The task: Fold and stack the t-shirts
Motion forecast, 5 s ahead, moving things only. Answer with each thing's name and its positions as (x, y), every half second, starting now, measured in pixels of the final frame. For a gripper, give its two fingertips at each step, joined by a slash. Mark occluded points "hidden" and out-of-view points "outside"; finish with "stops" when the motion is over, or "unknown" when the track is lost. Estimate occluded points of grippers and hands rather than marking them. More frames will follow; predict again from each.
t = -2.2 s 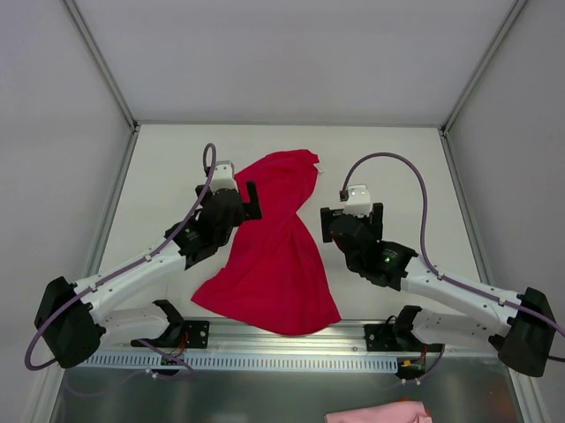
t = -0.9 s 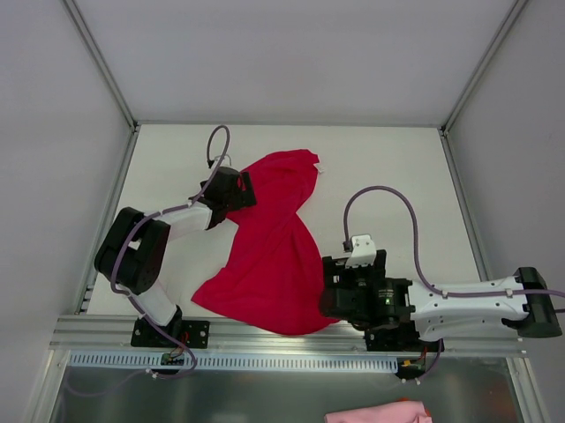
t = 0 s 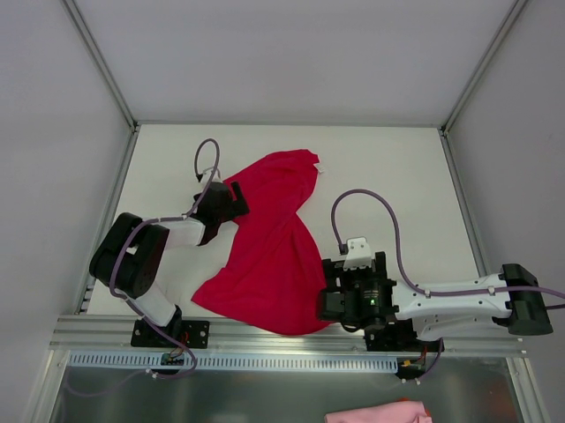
red t-shirt: (272, 249) (272, 249) (270, 248) (268, 248) (267, 248) (267, 248) (261, 238) (279, 237) (296, 236) (298, 235) (299, 233)
left gripper: (207, 189)/(236, 183) (223, 188)/(229, 185) (231, 169)/(236, 167) (233, 155)/(238, 153) (229, 153)/(233, 151) (228, 153)/(232, 152) (223, 157)/(227, 156) (223, 173)/(227, 171) (219, 188)/(232, 186) (202, 202)/(247, 196) (210, 238)/(239, 228)
right gripper: (326, 260)/(380, 253) (322, 260)/(376, 253) (314, 264)/(365, 256) (306, 273)/(354, 261) (299, 284)/(344, 271) (300, 303)/(323, 294) (303, 273)/(310, 271) (315, 233)/(340, 233) (320, 212)/(364, 211) (301, 261)/(352, 251) (309, 272)/(359, 262)

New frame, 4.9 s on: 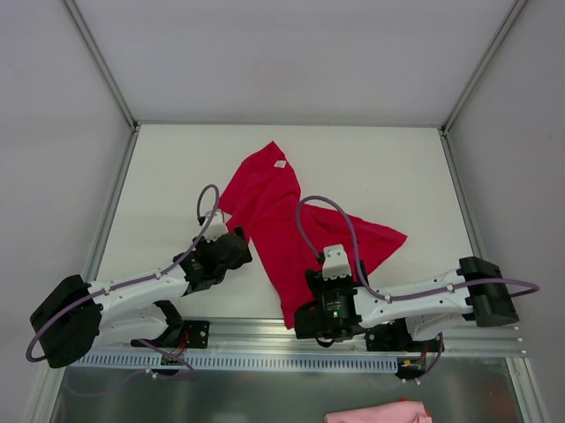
red t-shirt: (299, 233) (299, 233) (299, 233) (299, 233) (299, 233) (299, 233) (300, 234) (301, 225) (306, 206) (314, 186) (316, 191)
left gripper: (208, 238)/(240, 227) (218, 237)/(233, 231) (222, 236)/(233, 232) (225, 238)/(231, 235) (225, 237)/(230, 234) (225, 237)/(230, 234) (225, 237)/(230, 234) (233, 204)/(238, 203) (229, 153)/(235, 151) (212, 119)/(218, 116) (199, 121)/(205, 118)
right gripper: (310, 271)/(360, 261) (306, 277)/(355, 266) (304, 282)/(352, 270) (276, 310)/(320, 290) (265, 318)/(306, 297) (266, 319)/(298, 303) (276, 321)/(287, 315) (304, 273)/(311, 271) (353, 197)/(359, 197) (396, 155)/(402, 155) (447, 155)/(452, 153)

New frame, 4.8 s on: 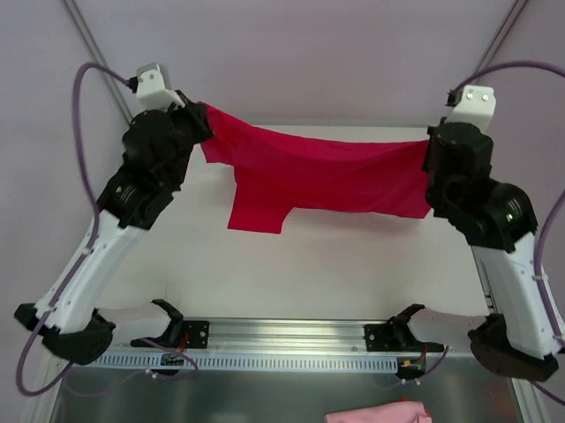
red t-shirt: (314, 173) (318, 221) (320, 239) (303, 197) (304, 135) (301, 173) (297, 218) (293, 221) (288, 208) (286, 196) (285, 195)
left gripper: (201, 108)/(207, 106) (196, 140)/(201, 137) (239, 104)/(245, 101) (243, 86)/(247, 84) (236, 55)/(241, 52) (226, 63)/(233, 60) (217, 74)/(224, 71) (222, 86)/(229, 83) (235, 98)/(240, 96) (229, 102)/(234, 101) (221, 109)/(226, 107)
right gripper: (428, 141)/(433, 141) (477, 177)/(482, 172) (420, 143)/(426, 140) (366, 113)/(371, 112) (383, 87)/(389, 86) (399, 102)/(404, 100) (413, 119)/(418, 116) (397, 125)/(403, 122) (369, 126)/(374, 125) (357, 121)/(362, 120) (357, 118)/(362, 117)

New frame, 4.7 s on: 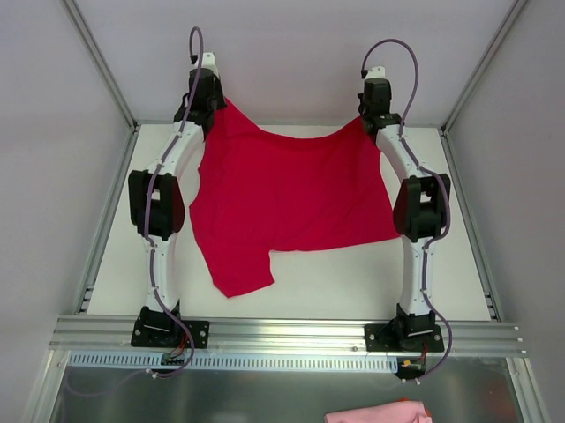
red t-shirt: (285, 193) (286, 196) (286, 199) (286, 202) (286, 206) (285, 211) stops
left gripper: (220, 100)/(224, 99) (222, 113)/(227, 112) (225, 127)/(229, 125) (220, 139)/(224, 137) (214, 154)/(218, 152) (211, 175)/(216, 173) (211, 189)/(217, 186) (212, 191)/(217, 188) (212, 193)/(217, 190) (211, 195)/(216, 193) (210, 199)/(216, 196)
right gripper: (360, 116)/(365, 115) (355, 118)/(361, 117) (351, 120)/(356, 119) (350, 128)/(355, 127) (356, 142)/(361, 141) (367, 158)/(372, 157) (368, 167)/(374, 166) (357, 169)/(369, 167) (345, 151)/(372, 144) (353, 135)/(388, 127) (358, 147)/(388, 144)

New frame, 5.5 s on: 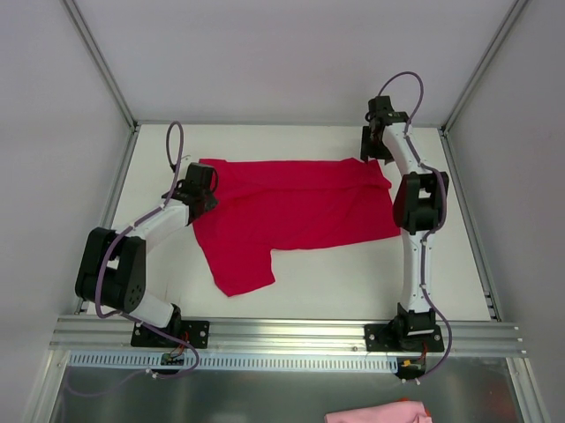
left gripper: (210, 203)/(215, 200) (209, 205)/(215, 203) (209, 206)/(215, 203) (210, 206)/(216, 204) (211, 206)/(217, 204) (212, 207)/(218, 204) (213, 207)/(219, 205) (214, 208)/(220, 205) (217, 210)/(222, 207) (222, 213)/(229, 210) (218, 206)/(235, 200)
right gripper: (364, 160)/(388, 161) (366, 160)/(385, 161) (372, 159)/(381, 161) (370, 156)/(382, 159) (371, 159)/(380, 162) (374, 159)/(380, 161) (376, 153)/(382, 154) (377, 146)/(384, 147) (373, 127)/(392, 127) (364, 102)/(400, 100) (354, 97)/(391, 95)

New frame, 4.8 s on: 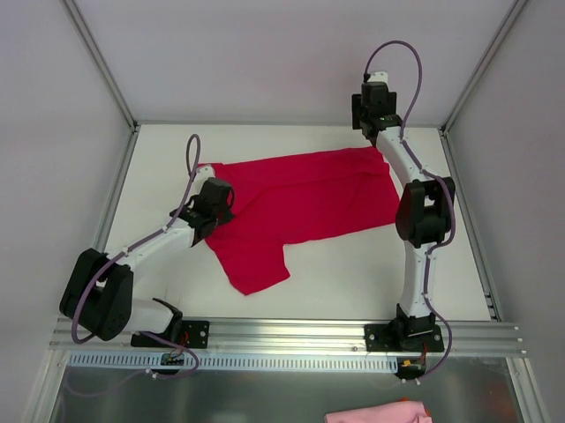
red t-shirt: (289, 205) (289, 205) (289, 205) (289, 205) (289, 206) (289, 206) (289, 206) (289, 206) (289, 206) (282, 214) (273, 221)
left gripper: (224, 216)/(234, 212) (214, 196)/(240, 187) (227, 200)/(257, 191) (230, 213)/(266, 206) (225, 224)/(262, 215) (208, 240)/(244, 228) (195, 250)/(227, 236) (238, 230)/(251, 227) (254, 239)/(263, 236) (249, 252)/(256, 248) (230, 253)/(236, 250)
right gripper: (356, 95)/(393, 93) (350, 110)/(384, 108) (340, 166)/(356, 166) (333, 196)/(344, 195) (349, 181)/(357, 181) (357, 176)/(365, 175) (359, 181)/(367, 180) (343, 193)/(351, 192) (344, 198)/(352, 196) (356, 200)/(364, 197) (352, 203)/(359, 201)

